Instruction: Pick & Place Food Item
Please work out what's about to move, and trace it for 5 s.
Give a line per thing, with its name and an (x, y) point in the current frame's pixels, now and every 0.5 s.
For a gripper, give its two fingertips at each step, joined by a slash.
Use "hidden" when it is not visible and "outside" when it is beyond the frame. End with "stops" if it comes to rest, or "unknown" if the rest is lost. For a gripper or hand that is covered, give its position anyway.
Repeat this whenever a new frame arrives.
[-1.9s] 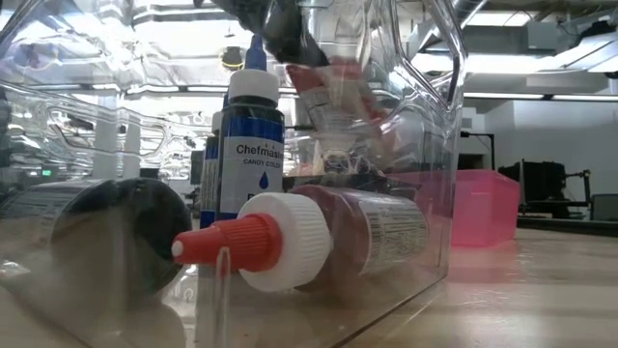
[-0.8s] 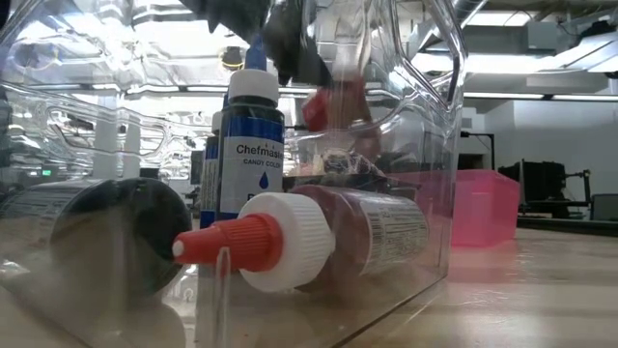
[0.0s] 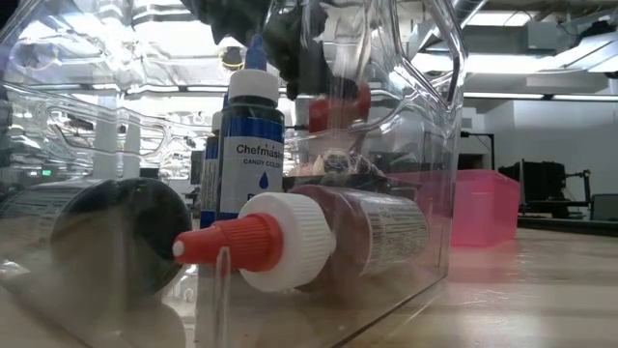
red and white snack packet: (344, 120) (373, 137) hidden hidden hidden hidden hidden hidden hidden hidden hidden
robot's left gripper: (356, 95)/(356, 95) (391, 120)/(391, 120) (412, 122)/(416, 115) (378, 51)/(380, 38) (235, 84)/(233, 75) (201, 103)/(198, 97) (182, 118)/(178, 114) (165, 115)/(163, 112) (165, 127)/(165, 127) (164, 167)/(164, 166) (164, 169)/(164, 168)

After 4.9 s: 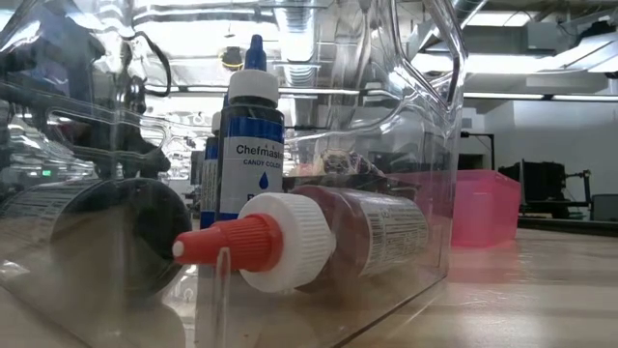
robot's right gripper: outside outside/(426, 11) (485, 51)/(472, 60) (509, 63)/(494, 71) (506, 76)/(492, 83) stops

